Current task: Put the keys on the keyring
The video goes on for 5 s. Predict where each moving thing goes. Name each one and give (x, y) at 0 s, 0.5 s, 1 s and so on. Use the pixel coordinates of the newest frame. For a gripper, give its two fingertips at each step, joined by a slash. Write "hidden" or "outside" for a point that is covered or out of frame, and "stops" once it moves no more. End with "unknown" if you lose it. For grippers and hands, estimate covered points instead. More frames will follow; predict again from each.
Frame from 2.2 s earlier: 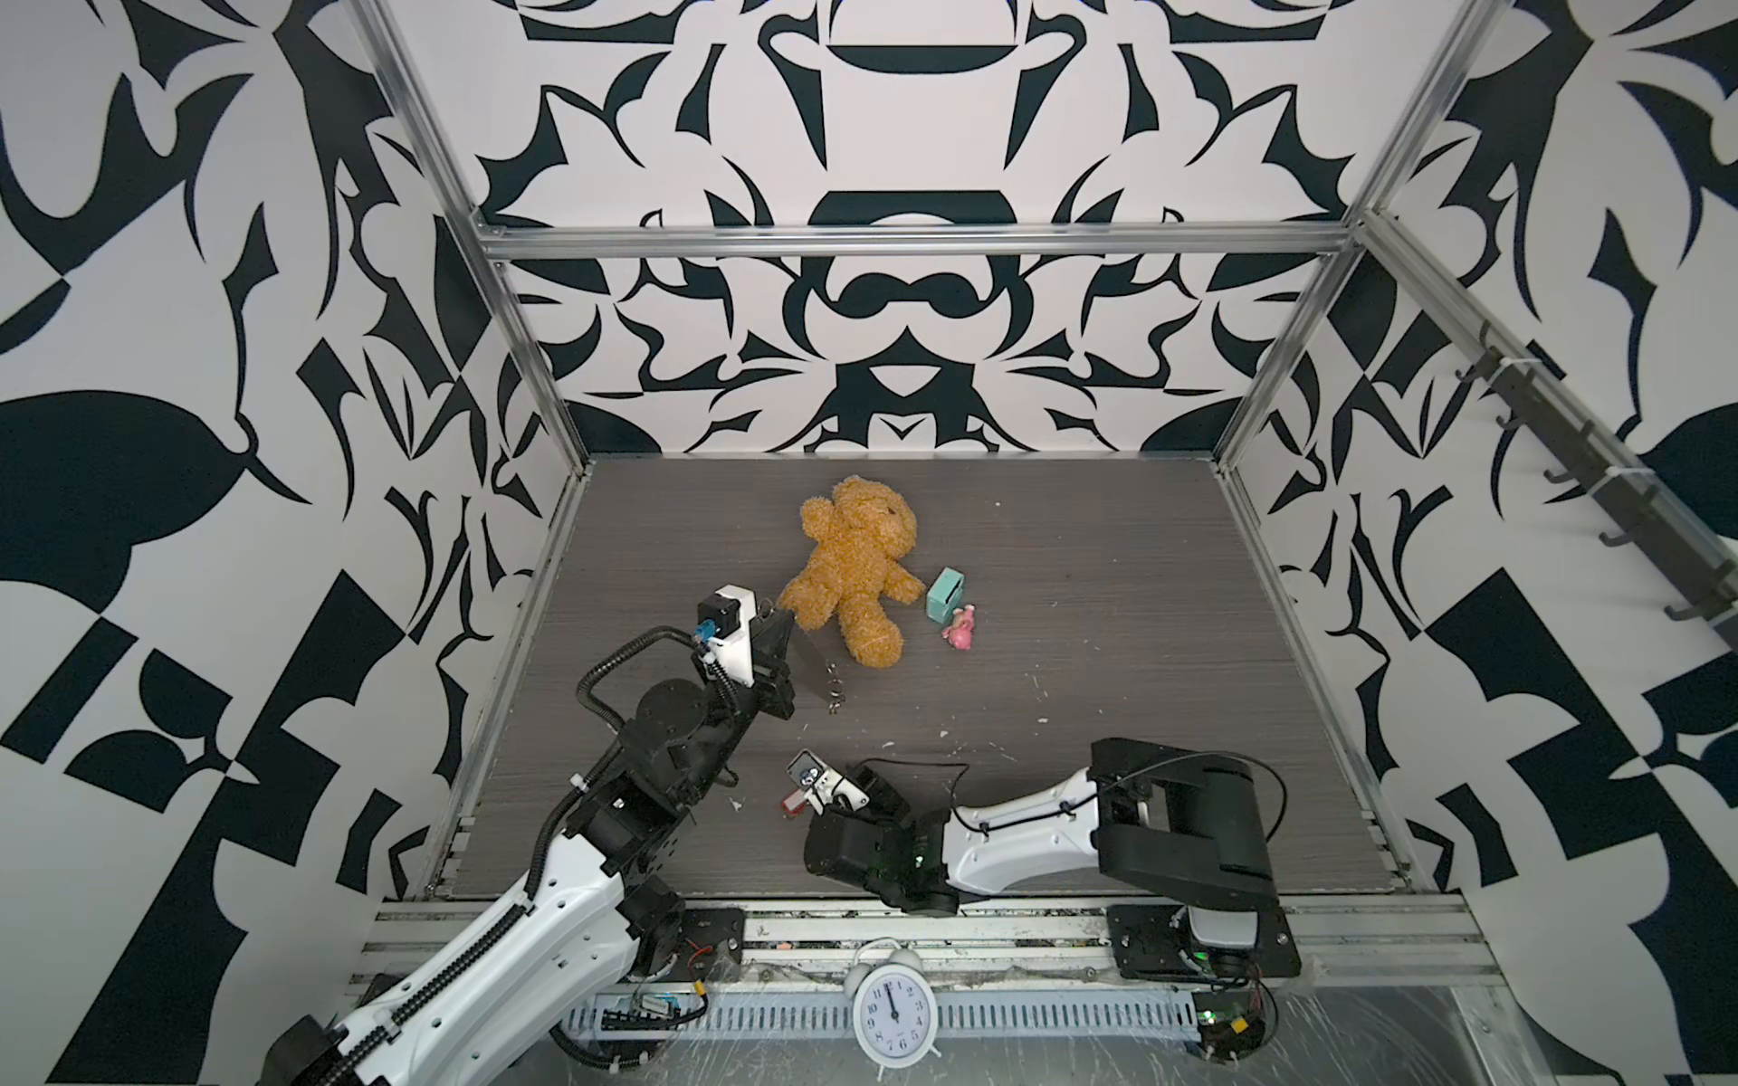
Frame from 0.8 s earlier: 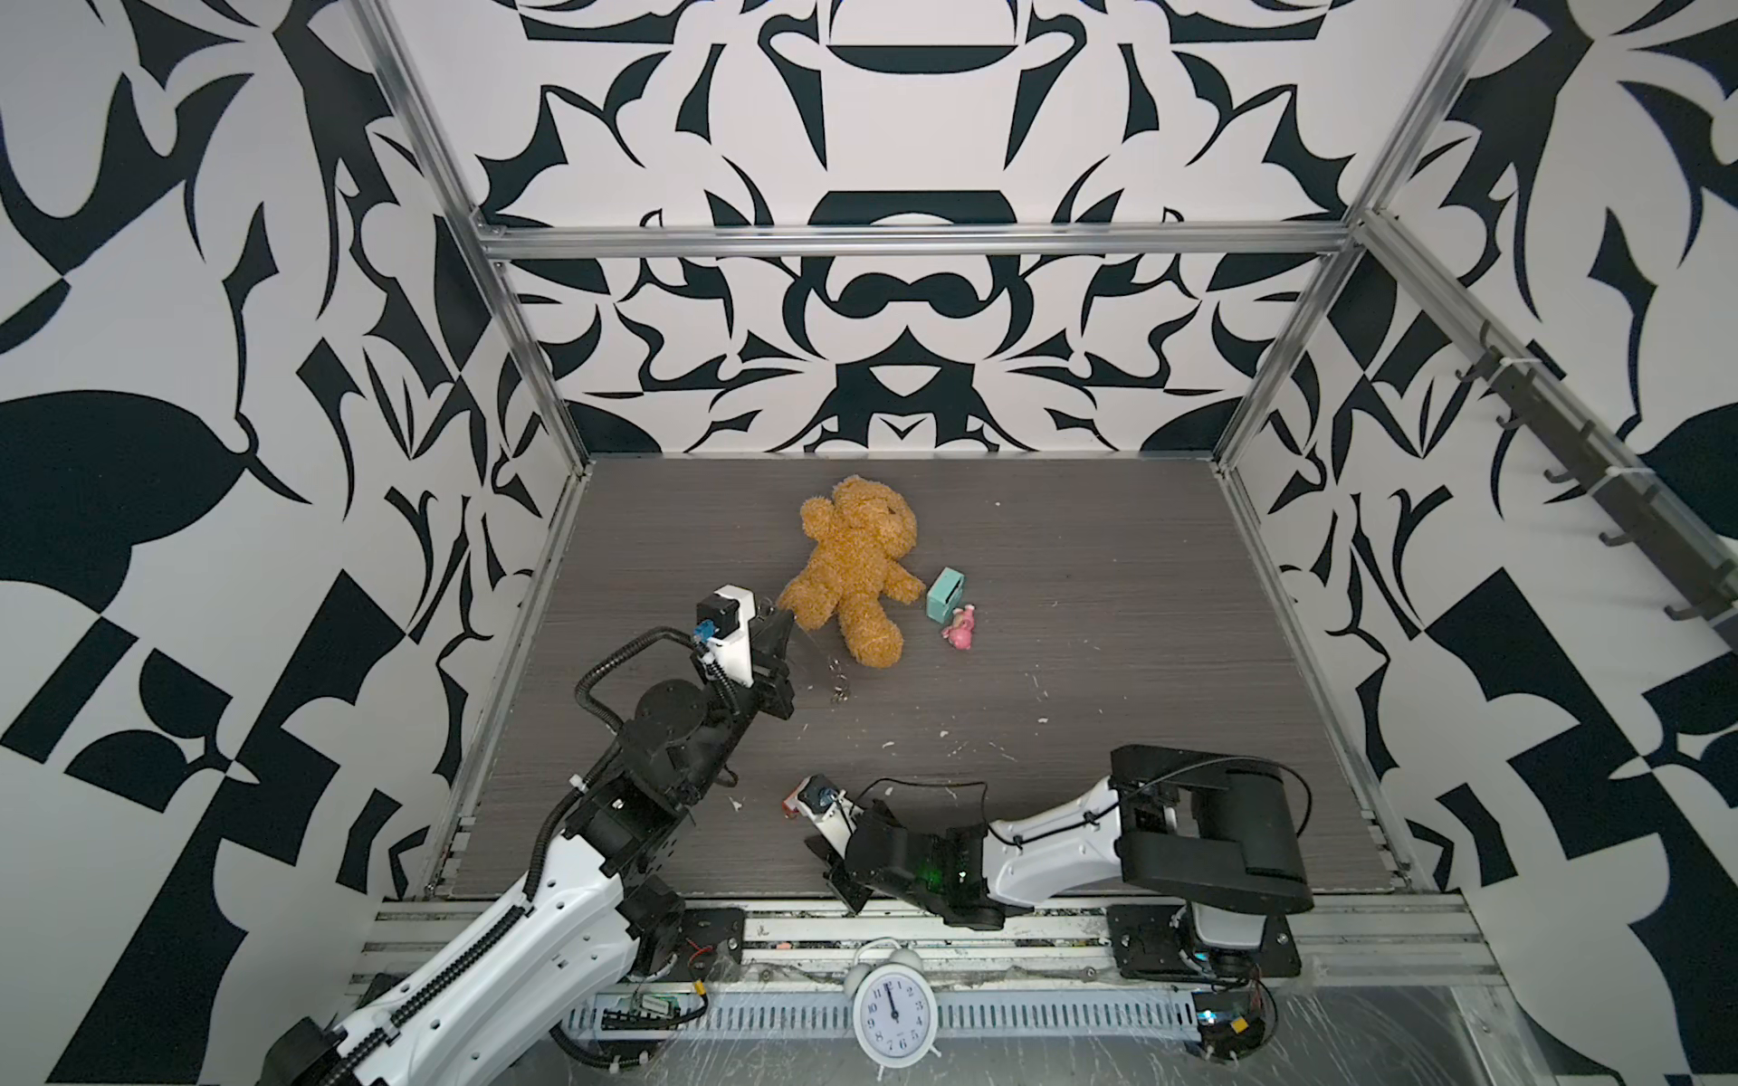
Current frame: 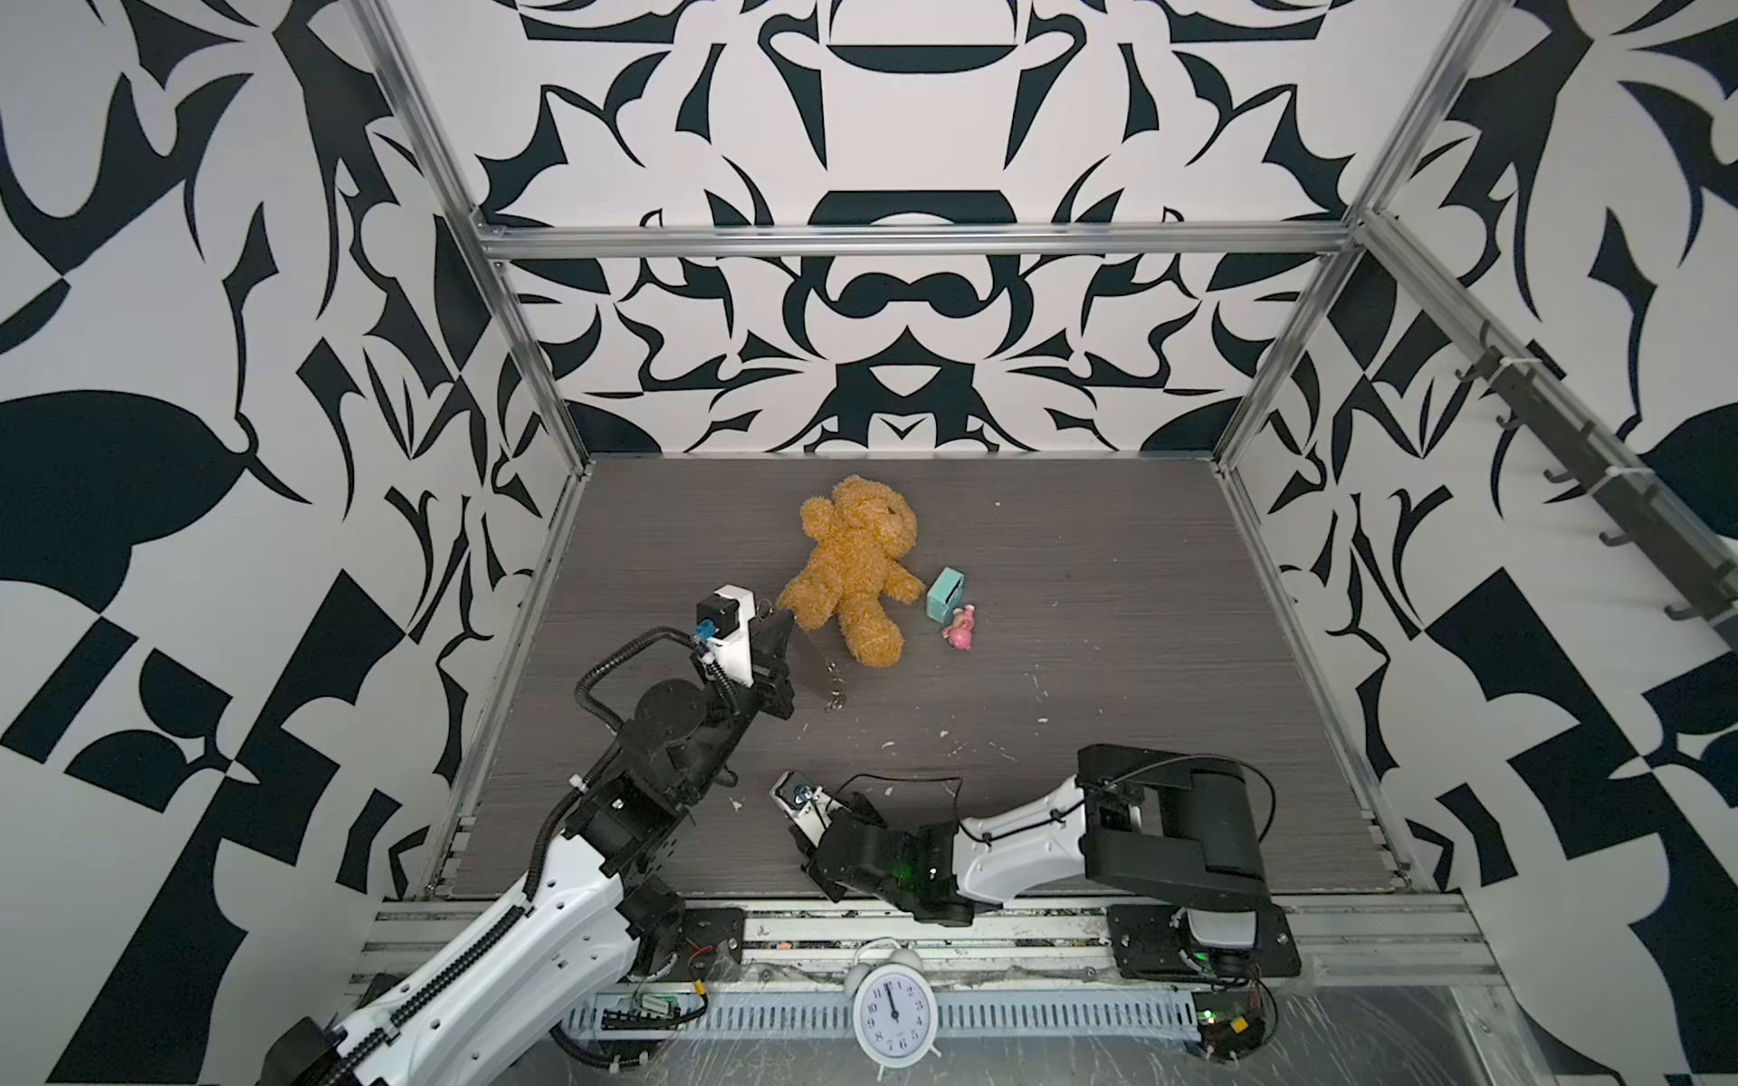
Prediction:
metal keyring holder with rings: (817, 660) (817, 660) (817, 660) (817, 660) (830, 665) (844, 671) (869, 695) (881, 711) (887, 722) stops
key with red head: hidden (807, 782) (804, 779) hidden hidden (904, 760) (1004, 674) (1050, 661) (1043, 677) stops
robot's left gripper: (789, 613)/(789, 613) (789, 613)/(789, 613) (789, 613)/(789, 613) (789, 613)/(789, 613) (793, 613)/(793, 613) (824, 626)/(824, 626) (854, 645)/(854, 645) (878, 663)/(878, 663) stops
robot's right gripper: (793, 830)/(806, 814) (781, 822)/(793, 807) (789, 811)/(794, 805) (795, 806)/(795, 806) (844, 799)/(844, 799) (913, 757)/(913, 757) (1010, 673)/(1010, 673) (1068, 655)/(1068, 655) (1050, 668)/(1050, 668) stops

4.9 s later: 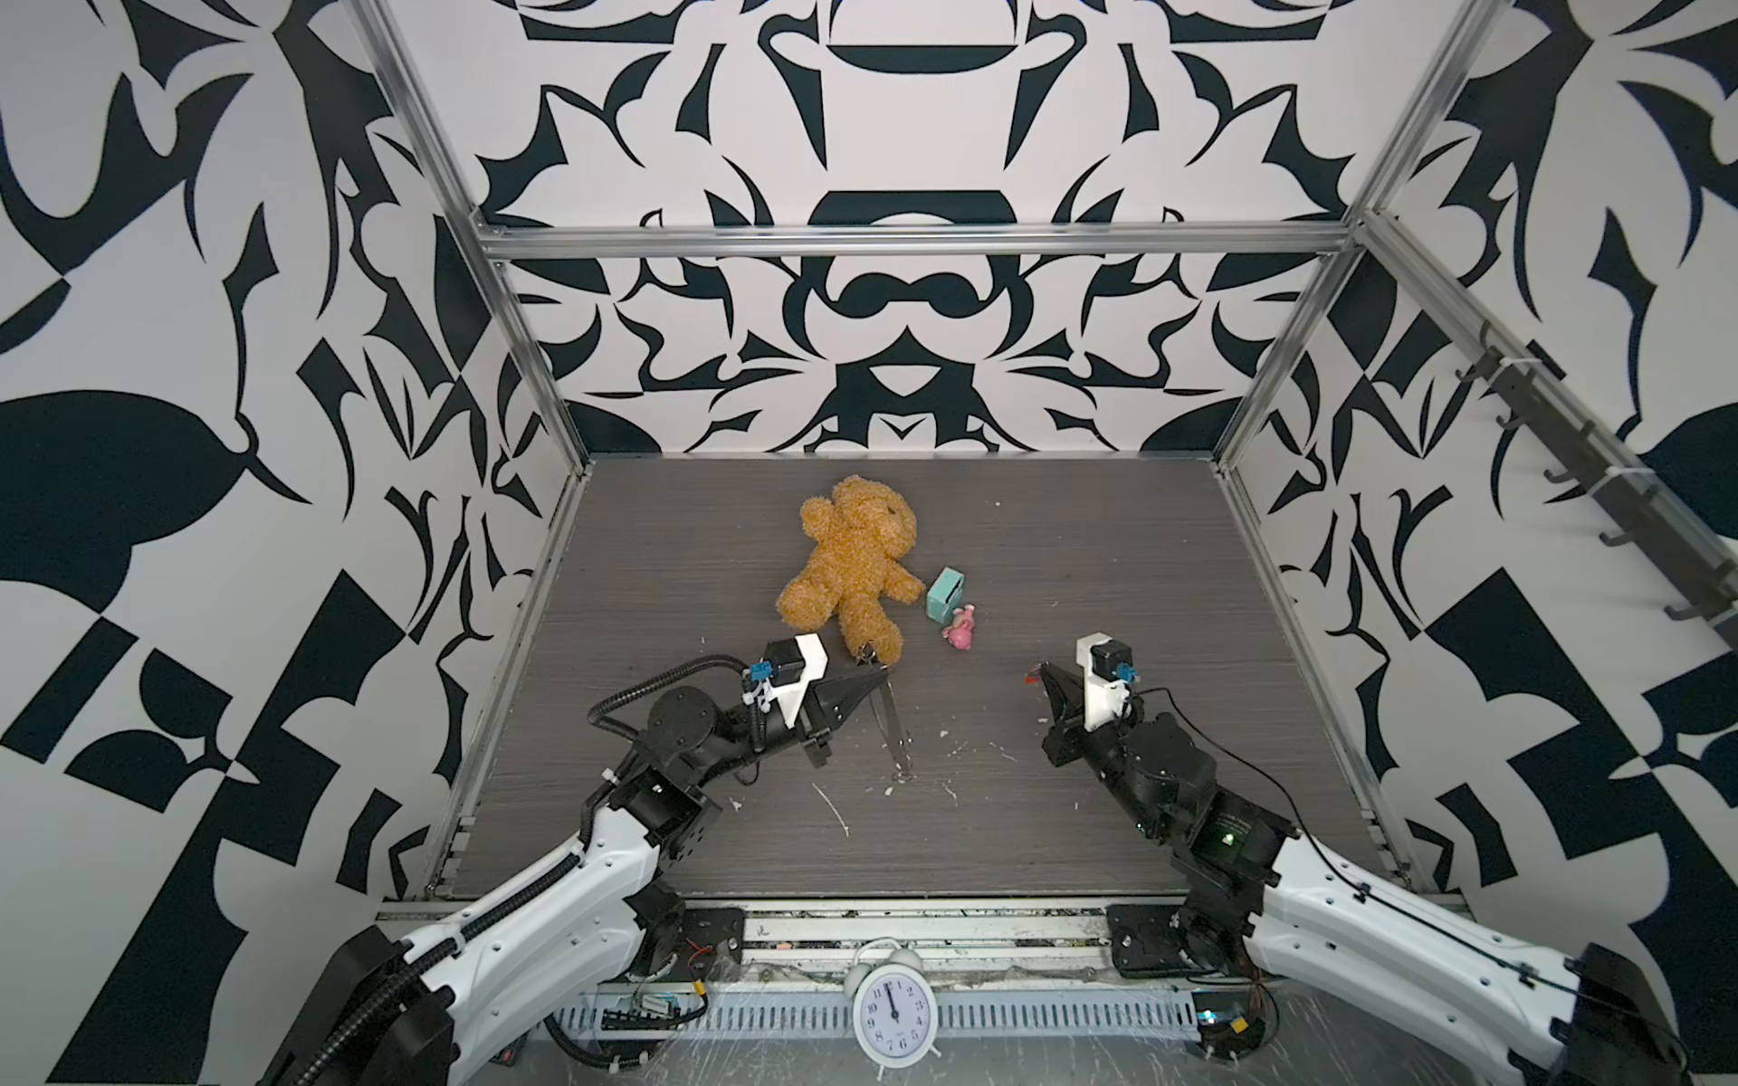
key with red head: (1035, 671) (1018, 679) (969, 638) (967, 661) (944, 680) (928, 690) (921, 692) (918, 695) (926, 689) (921, 693) (915, 699)
robot's right gripper: (1042, 668)/(1042, 668) (1023, 674)/(1023, 674) (980, 636)/(980, 636) (976, 654)/(976, 654) (946, 679)/(946, 679) (933, 689)/(933, 689) (927, 691)/(927, 691) (925, 691)/(925, 691) (933, 681)/(933, 681) (923, 696)/(923, 696) (923, 695)/(923, 695)

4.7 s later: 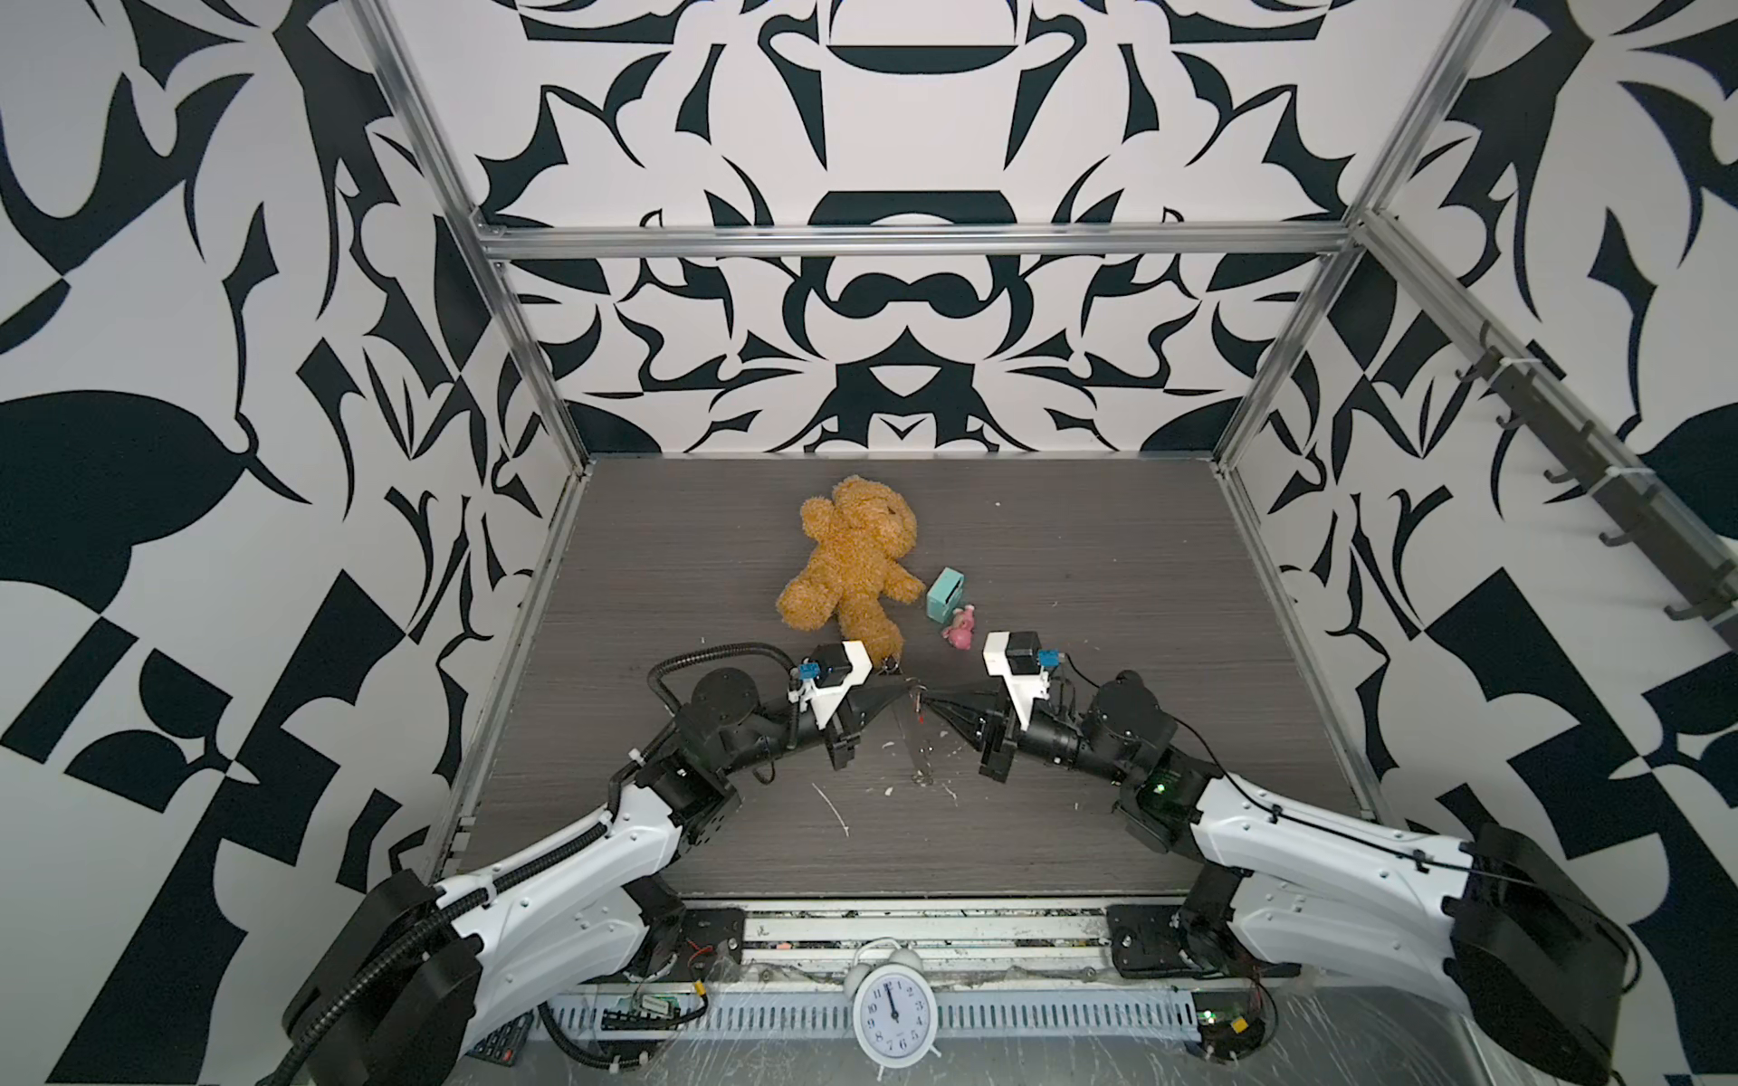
robot's right gripper: (923, 696)/(923, 696) (924, 694)/(924, 694) (925, 689)/(925, 689) (926, 687)/(926, 687) (924, 684)/(924, 684) (926, 677)/(926, 677) (924, 676)/(924, 676) (924, 675)/(924, 675) (933, 663)/(935, 661) (934, 672)/(941, 662) (909, 716)/(919, 697)

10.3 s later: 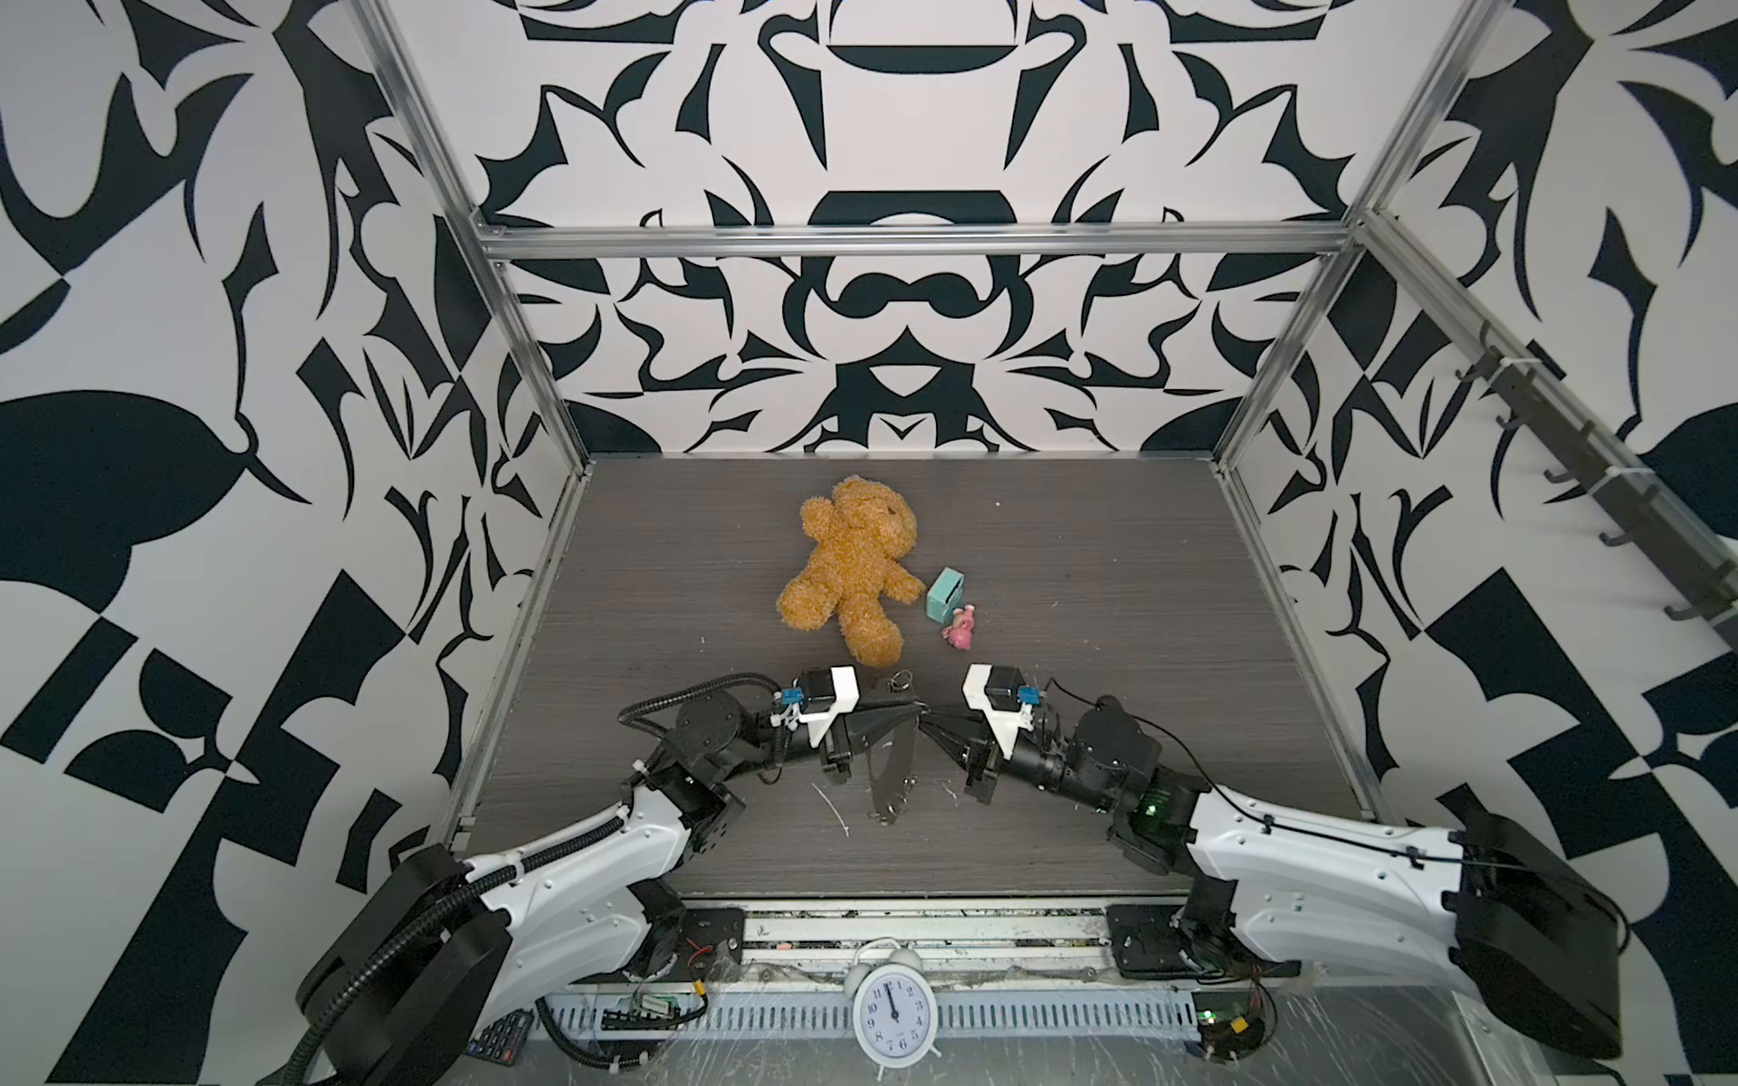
metal keyring holder with rings: (891, 755) (904, 728) (925, 714) (935, 711) stops
key with red head: (921, 717) (934, 706) (948, 686) (952, 677) stops
robot's left gripper: (918, 699)/(920, 706) (912, 682)/(919, 705) (925, 693)/(930, 706) (942, 689)/(947, 701) (945, 685)/(949, 694) (946, 687)/(951, 698) (945, 682)/(952, 696) (941, 677)/(949, 692) (937, 679)/(937, 680) stops
robot's right gripper: (912, 714)/(912, 713) (929, 699)/(930, 697) (949, 679)/(950, 678) (957, 671)/(959, 670) stops

